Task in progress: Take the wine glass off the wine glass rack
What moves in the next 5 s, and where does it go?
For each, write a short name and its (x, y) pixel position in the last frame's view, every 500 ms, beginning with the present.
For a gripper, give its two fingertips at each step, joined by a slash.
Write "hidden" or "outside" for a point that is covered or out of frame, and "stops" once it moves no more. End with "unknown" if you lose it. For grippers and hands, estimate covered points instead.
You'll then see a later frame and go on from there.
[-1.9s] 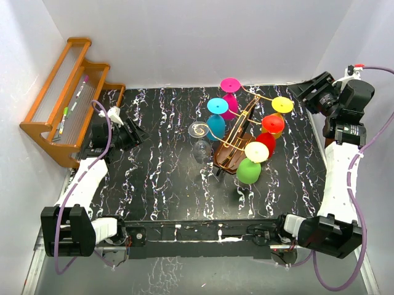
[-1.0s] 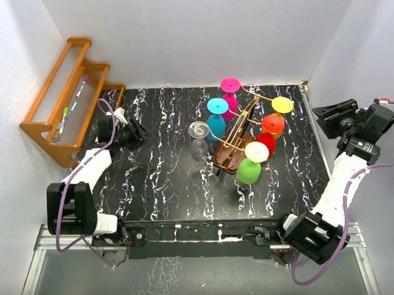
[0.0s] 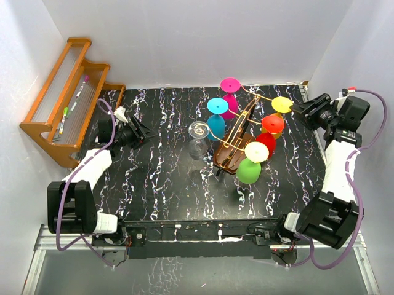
yellow wine glass: (276, 118) (275, 118) (283, 118) (286, 117) (281, 115) (276, 112) (284, 116) (300, 95) (221, 76) (182, 88) (166, 108)
robot's left gripper: (150, 139)/(156, 133) (150, 139)/(156, 133) (150, 139)/(156, 134) (150, 139)/(156, 134) (150, 139)/(156, 134) (150, 139)/(156, 134) (150, 139)/(156, 133) (150, 139)/(156, 134) (142, 131)/(150, 125) (125, 113)/(136, 106) (145, 132)/(151, 120)
robot's right gripper: (292, 107)/(295, 113) (287, 106)/(288, 110) (290, 106)/(291, 108) (295, 104)/(295, 105) (295, 99)/(295, 100) (283, 98)/(283, 99) (287, 102)/(288, 103) (301, 92)/(302, 93) (202, 67)/(204, 66) (172, 111)/(173, 110) (163, 134)/(163, 132)

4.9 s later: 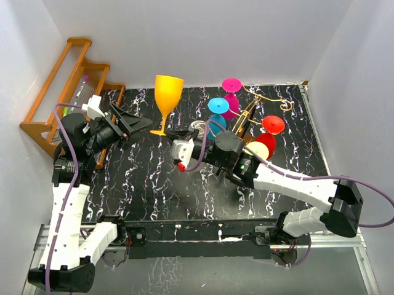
yellow wine glass: (166, 104) (164, 131) (165, 145) (167, 158) (166, 162) (163, 155) (160, 148) (144, 136) (132, 126) (128, 120) (128, 118)
robot's left gripper: (145, 132)/(150, 120) (119, 112)/(131, 103) (131, 126)/(144, 119) (138, 143)/(151, 138) (141, 152)/(153, 148) (150, 154)/(152, 154) (144, 144)/(145, 144) (131, 129)/(132, 129) (116, 116)/(116, 116) (113, 114)/(114, 113) (104, 115)/(120, 107)
robot's right gripper: (164, 133)/(164, 131) (165, 158)/(165, 156) (176, 185)/(176, 184) (177, 184)/(176, 184) (176, 185)/(176, 185) (176, 187)/(175, 186) (182, 191)/(178, 185) (181, 195)/(178, 188) (180, 193)/(178, 185) (181, 191)/(181, 183) (172, 188)/(172, 178)

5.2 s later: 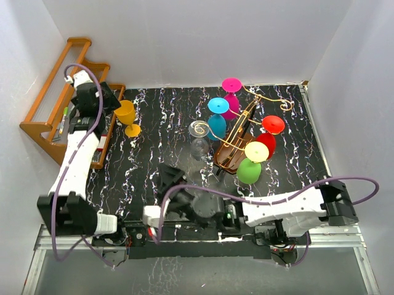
magenta wine glass: (231, 100) (231, 100) (231, 100) (231, 100) (231, 100) (231, 99) (229, 96) (229, 98) (233, 97) (239, 93) (239, 92)
robot's left gripper: (96, 109)/(113, 100) (101, 113)/(117, 104) (108, 110)/(123, 102) (112, 110)/(127, 102) stops
robot's right gripper: (155, 175)/(157, 163) (191, 24)/(207, 16) (250, 45)/(255, 47) (238, 81)/(244, 85) (242, 81)/(247, 84) (238, 83)/(243, 86) (236, 84)/(241, 86) (235, 83)/(240, 85) (232, 82)/(237, 84) (232, 80)/(234, 81) (235, 78)/(235, 79)

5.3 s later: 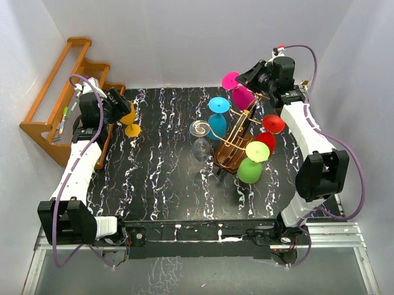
magenta wine glass: (239, 92) (239, 90) (241, 89) (243, 91) (237, 98) (211, 114) (184, 129) (172, 161) (176, 175) stops
robot's left gripper: (114, 111)/(128, 103) (114, 111)/(128, 103) (114, 111)/(128, 103) (115, 111)/(129, 103) (115, 111)/(129, 104) (115, 111)/(129, 103) (116, 113)/(130, 105) (120, 111)/(134, 103) (142, 144)/(152, 139) (151, 157)/(159, 153) (155, 164)/(159, 163)
robot's right gripper: (238, 78)/(238, 79) (239, 76)/(240, 77) (241, 73)/(241, 74) (246, 77)/(247, 78) (239, 83)/(240, 84) (219, 79)/(220, 79) (163, 124)/(164, 122) (177, 194)/(176, 193) (187, 195)/(186, 195) (185, 196)/(185, 195) (183, 195)/(182, 195)

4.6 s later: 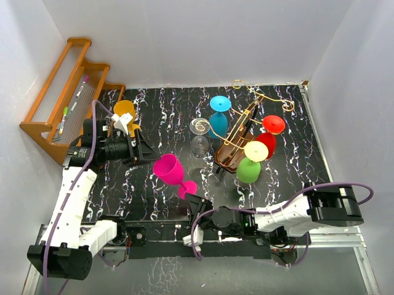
magenta wine glass: (175, 176) (172, 176) (166, 147) (159, 117) (156, 115) (152, 113) stops
robot's left gripper: (151, 160)/(160, 157) (157, 164)/(159, 164) (154, 158)/(155, 158) (145, 112)/(145, 111) (142, 105)/(143, 105) (137, 104)/(143, 103) (127, 99)/(137, 98) (112, 104)/(125, 100) (128, 112)/(139, 109) (135, 114)/(146, 111) (137, 114)/(148, 112)
robot's right gripper: (185, 195)/(185, 195) (183, 195)/(182, 195) (187, 194)/(183, 190) (194, 200)/(192, 192) (192, 205)/(192, 196) (192, 205)/(193, 196) (188, 203)/(189, 195) (172, 104)/(180, 96) (275, 77)/(280, 79) (284, 110)/(289, 116) (281, 120)/(286, 127)

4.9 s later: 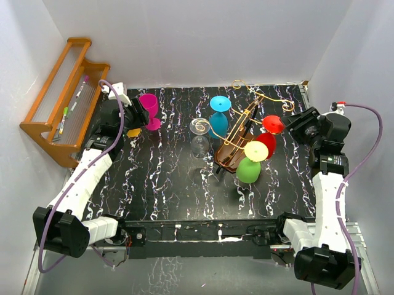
red wine glass: (269, 137) (269, 137) (273, 137) (275, 135) (264, 134) (241, 114) (219, 94) (186, 97) (183, 125) (180, 152) (178, 173)
robot's left gripper: (137, 114)/(147, 112) (137, 115)/(148, 112) (138, 116)/(149, 114) (138, 116)/(149, 114) (138, 116)/(149, 114) (138, 116)/(149, 114) (139, 117)/(149, 114) (129, 111)/(142, 106) (129, 122)/(142, 116) (150, 145)/(160, 141) (154, 156)/(163, 153)
robot's right gripper: (282, 118)/(287, 125) (280, 122)/(284, 127) (283, 122)/(284, 123) (280, 118)/(280, 119) (273, 123)/(273, 124) (290, 121)/(290, 121) (282, 83)/(283, 83) (158, 125)/(159, 123) (178, 192)/(178, 190) (185, 198)/(185, 197) (183, 198)/(183, 198)

